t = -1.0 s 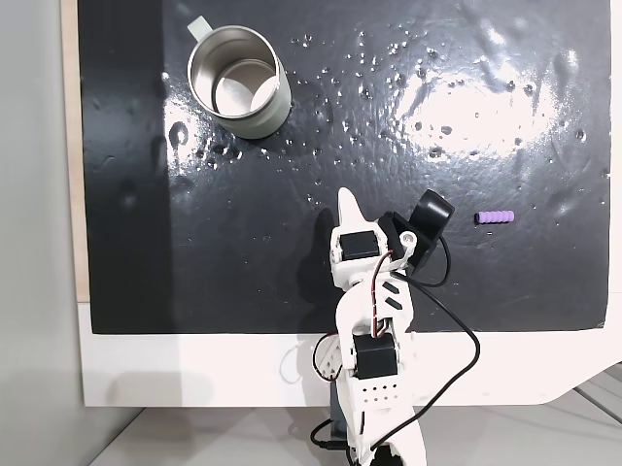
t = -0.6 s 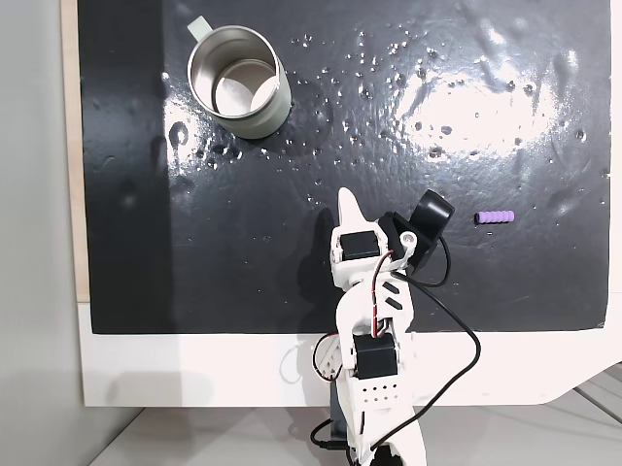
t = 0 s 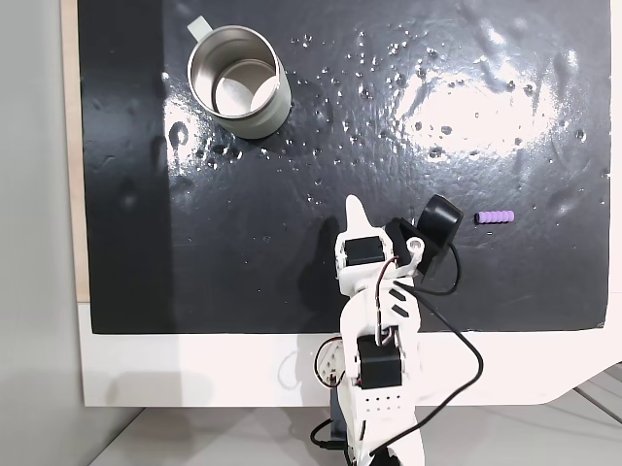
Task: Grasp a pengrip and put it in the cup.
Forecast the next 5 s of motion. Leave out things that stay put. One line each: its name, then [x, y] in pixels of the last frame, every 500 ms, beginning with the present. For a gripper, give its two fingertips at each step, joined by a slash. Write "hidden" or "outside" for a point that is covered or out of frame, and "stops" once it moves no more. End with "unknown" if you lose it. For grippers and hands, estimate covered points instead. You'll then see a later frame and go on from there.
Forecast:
purple pengrip: [495, 217] [495, 217] [495, 217] [495, 217] [495, 217] [495, 217] [495, 217] [495, 217] [495, 217] [500, 221] [508, 228]
gripper: [360, 200]/[360, 200] [400, 218]/[400, 218] [414, 246]/[414, 246] [476, 248]/[476, 247] [516, 248]/[516, 243] [527, 251]/[531, 195] [502, 251]/[501, 200] [496, 250]/[492, 204] [510, 240]/[507, 196] [495, 229]/[490, 189] [493, 235]/[492, 227]

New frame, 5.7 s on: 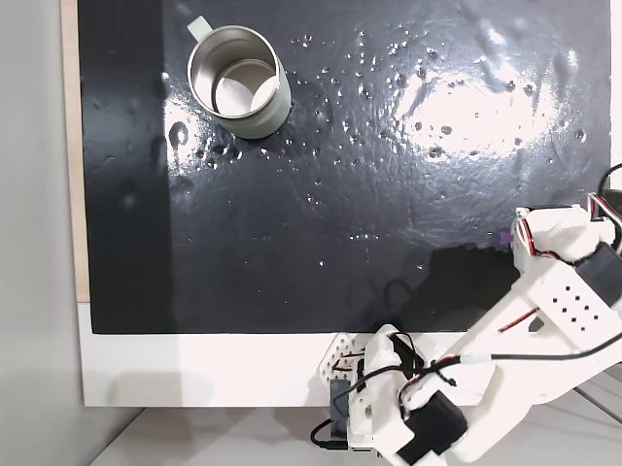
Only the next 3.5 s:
gripper: [515, 239]/[515, 237] [533, 227]/[533, 225] [473, 178]/[473, 176] [371, 118]/[371, 115] [279, 74]/[279, 72] [217, 62]/[216, 60] [204, 62]/[176, 11] [207, 69]/outside

